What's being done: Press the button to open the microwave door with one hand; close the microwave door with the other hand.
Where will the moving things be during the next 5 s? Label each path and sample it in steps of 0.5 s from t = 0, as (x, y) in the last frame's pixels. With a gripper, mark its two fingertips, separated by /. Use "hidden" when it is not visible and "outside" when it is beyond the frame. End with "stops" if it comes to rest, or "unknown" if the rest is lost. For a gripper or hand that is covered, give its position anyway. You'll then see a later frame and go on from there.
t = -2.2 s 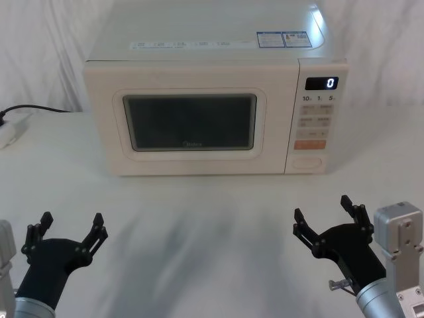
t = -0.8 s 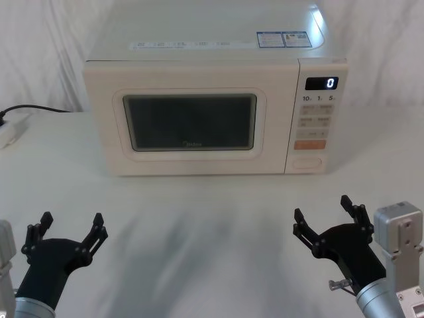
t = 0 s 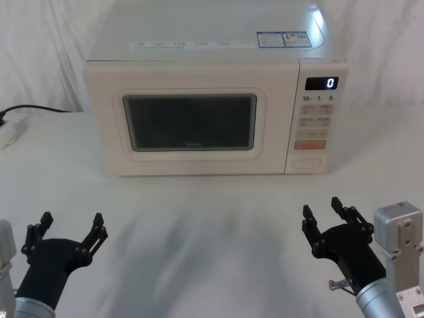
right gripper: (306, 207)/(335, 198) (318, 205)/(326, 203) (321, 206)/(325, 205) (319, 201)/(324, 200) (315, 190)/(320, 188) (312, 180)/(317, 179) (312, 174)/(316, 173) (311, 170)/(315, 169) (310, 165)/(314, 165) (308, 162)/(312, 162) (307, 159)/(311, 159)

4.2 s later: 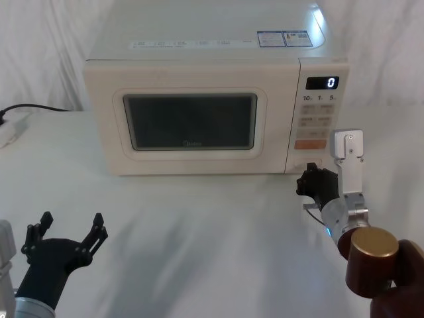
white microwave door: (192, 118) (192, 117) (191, 116) (191, 116) (192, 122) (184, 140) (160, 164) (141, 182) stops
right gripper: (309, 164)/(313, 164) (308, 161)/(312, 161) (306, 158)/(310, 158) (305, 156)/(309, 156) (304, 155)/(308, 155) (302, 157)/(307, 157) (302, 159)/(307, 159) (306, 165)/(310, 164) (329, 175)/(337, 174) (345, 179)/(370, 176) (345, 181)/(381, 178)

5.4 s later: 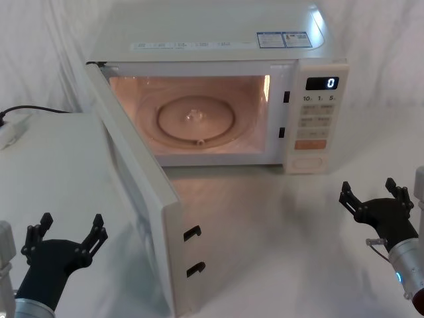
left gripper: (48, 215)/(99, 216) (48, 215)/(99, 216) (48, 215)/(99, 216) (48, 215)/(99, 216) (48, 215)/(99, 216) (48, 215)/(99, 216) (51, 214)/(96, 215) (60, 214)/(87, 214) (70, 212)/(76, 212) (64, 195)/(70, 197) (97, 173)/(103, 177)

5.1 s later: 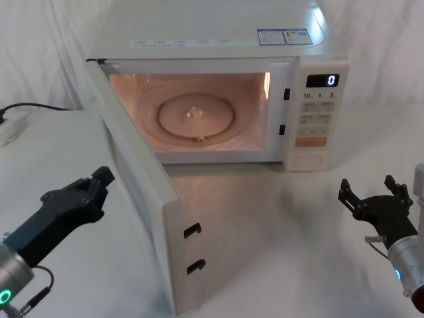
white microwave door: (141, 182) (147, 179) (163, 170) (181, 159) (191, 143) (194, 133) (195, 127) (195, 122) (194, 118) (193, 115) (192, 115)
left gripper: (104, 168)/(109, 174) (119, 155)/(125, 161) (143, 137)/(148, 142) (168, 119)/(172, 123) (185, 106)/(190, 108) (188, 97)/(193, 98) (187, 94)/(192, 95) (189, 90)/(193, 90) (192, 85)/(197, 85) (194, 81)/(198, 81) (183, 88)/(192, 90)

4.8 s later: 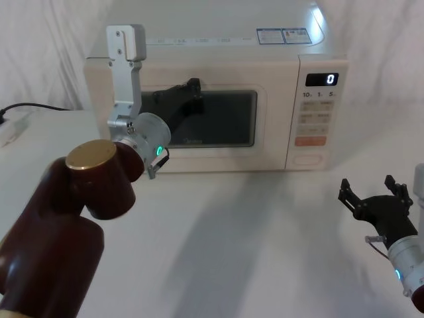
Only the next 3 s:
left gripper: (193, 79)/(197, 80) (168, 101)/(183, 105) (143, 123)/(169, 130) (118, 145)/(154, 155) (95, 169)/(135, 177) (71, 193)/(115, 198) (56, 207)/(103, 211)

